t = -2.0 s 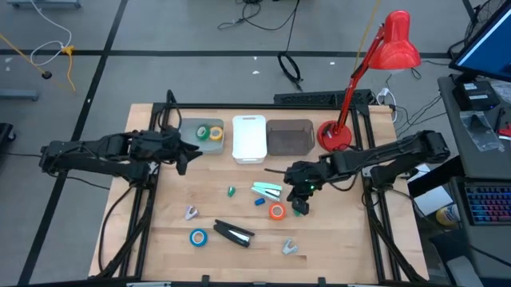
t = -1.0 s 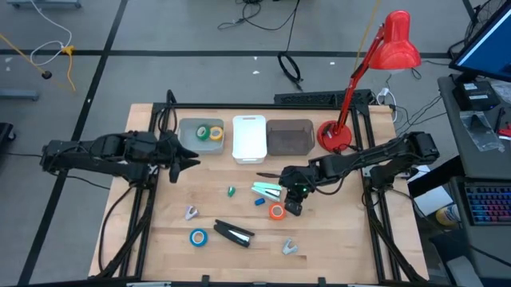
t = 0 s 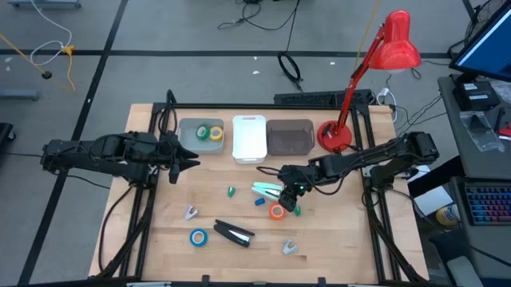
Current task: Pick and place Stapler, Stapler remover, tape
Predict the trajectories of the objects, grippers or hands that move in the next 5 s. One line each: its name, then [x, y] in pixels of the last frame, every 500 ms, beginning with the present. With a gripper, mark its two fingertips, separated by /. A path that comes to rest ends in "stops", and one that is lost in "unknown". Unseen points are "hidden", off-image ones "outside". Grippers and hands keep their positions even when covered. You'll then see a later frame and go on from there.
orange tape roll: [277, 211] [277, 211] [277, 211] [279, 213] [273, 201] [255, 171] [248, 157] [248, 155] [248, 153] [248, 155] [234, 155]
robot's left gripper: [199, 156]/[200, 163] [199, 157]/[200, 163] [199, 157]/[200, 163] [199, 157]/[200, 163] [199, 157]/[201, 162] [213, 162]/[212, 167] [238, 163]/[237, 169] [246, 158]/[246, 163] [250, 156]/[249, 161] [250, 157]/[250, 158] [239, 161]/[240, 162]
robot's right gripper: [279, 201]/[284, 193] [278, 210]/[283, 202] [279, 211]/[284, 204] [282, 209]/[284, 206] [280, 209]/[281, 208] [253, 164]/[253, 163] [248, 152]/[248, 151] [248, 150]/[249, 149] [249, 149]/[249, 148] [248, 150]/[249, 148] [257, 167]/[258, 163]

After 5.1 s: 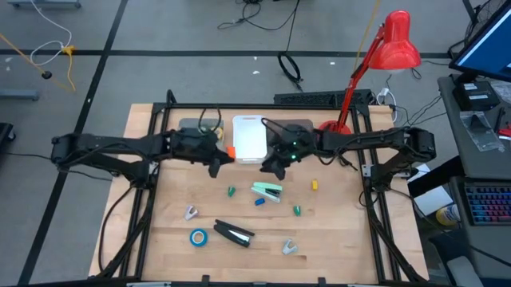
orange tape roll: [231, 155] [203, 138] [194, 136] stops
robot's left gripper: [232, 157]/[233, 159] [203, 137]/[204, 137] [196, 136]/[198, 137] [194, 135]/[196, 137] [194, 136]/[198, 138] [196, 130]/[199, 132] [193, 134]/[196, 136] [189, 131]/[199, 137] [201, 142]/[209, 147] [196, 183]/[202, 191] [195, 201]/[199, 210]
robot's right gripper: [261, 171]/[263, 166] [263, 173]/[265, 168] [263, 173]/[265, 168] [263, 173]/[265, 168] [263, 173]/[265, 168] [263, 173]/[265, 168] [263, 173]/[265, 168] [263, 173]/[265, 168] [263, 173]/[264, 168] [263, 173]/[265, 168] [272, 171]/[271, 164]

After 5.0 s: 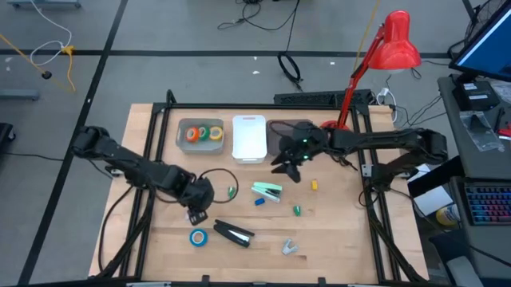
blue tape roll: [198, 238] [198, 238] [198, 238] [198, 238] [198, 238] [198, 238] [198, 237] [202, 211] [205, 170] [206, 138] [210, 139]
robot's left gripper: [195, 201]/[199, 210] [196, 206]/[200, 215] [202, 207]/[205, 216] [199, 218]/[199, 229] [202, 221]/[200, 232] [200, 224]/[198, 233] [196, 232]/[195, 234] [201, 212]/[201, 214] [203, 147]/[205, 148] [204, 129]/[205, 130] [204, 130]/[205, 131]
robot's right gripper: [272, 171]/[271, 164] [300, 159]/[301, 153] [313, 164]/[313, 159] stops

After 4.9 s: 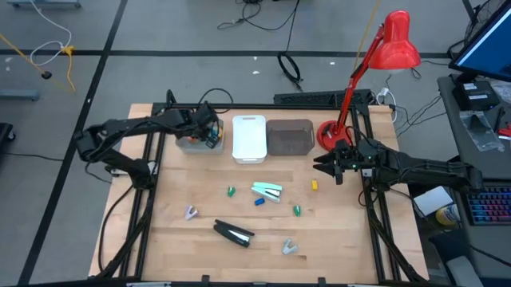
robot's left gripper: [204, 130]/[205, 132] [206, 132]/[207, 134] [207, 133]/[209, 134] [208, 133]/[209, 134] [207, 132]/[210, 134] [207, 132]/[210, 134] [204, 128]/[211, 134] [206, 146]/[211, 152] [194, 175]/[198, 182] [181, 183]/[186, 189] [173, 198]/[179, 203]

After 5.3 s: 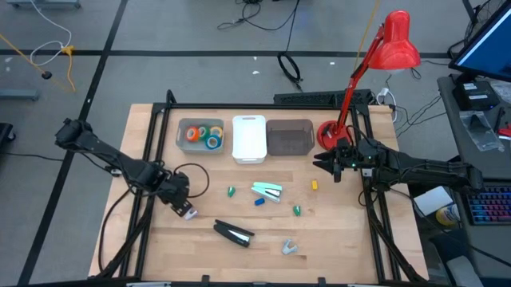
lavender staple remover: [191, 213] hidden hidden hidden hidden hidden [222, 190] [246, 169] [269, 158] [282, 151] [284, 151]
robot's left gripper: [178, 202]/[183, 207] [181, 202]/[186, 207] [183, 203]/[188, 208] [187, 204]/[190, 206] [190, 204]/[190, 204] [191, 204]/[191, 204] [220, 185]/[220, 185] [244, 162]/[244, 162] [267, 154]/[267, 154] [279, 147]/[279, 147] [280, 145]/[280, 145]
robot's right gripper: [313, 162]/[314, 157] [313, 162]/[314, 158] [313, 162]/[314, 158] [313, 162]/[314, 158] [313, 162]/[314, 158] [313, 162]/[314, 158] [317, 135]/[319, 133] [304, 149]/[303, 145] [294, 154]/[293, 148] [293, 161]/[291, 151] [292, 161]/[291, 151]

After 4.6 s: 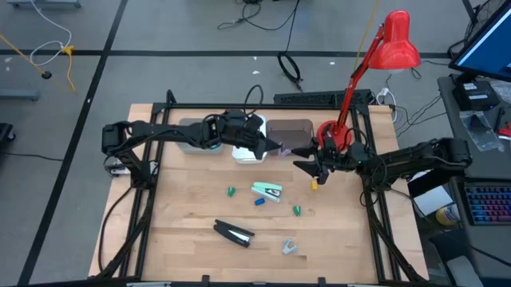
lavender staple remover: [283, 151] [284, 151] [286, 151] [287, 151] [287, 151] [287, 151] [287, 150] [290, 140] [291, 130] stops
robot's left gripper: [280, 146]/[280, 146] [280, 146]/[280, 146] [282, 146]/[282, 146] [284, 147]/[284, 147] [284, 147]/[284, 147] [284, 147]/[284, 147] [283, 146]/[283, 147] [268, 150]/[271, 154] [261, 157]/[265, 161] [241, 141]/[245, 146] [227, 145]/[231, 149]
robot's right gripper: [293, 161]/[291, 151] [292, 160]/[291, 150] [292, 159]/[291, 149] [292, 156]/[291, 149] [292, 154]/[291, 151] [291, 153]/[291, 153] [292, 151]/[292, 151] [293, 142]/[293, 142] [290, 132]/[290, 132] [291, 132]/[291, 132] [286, 134]/[286, 134]

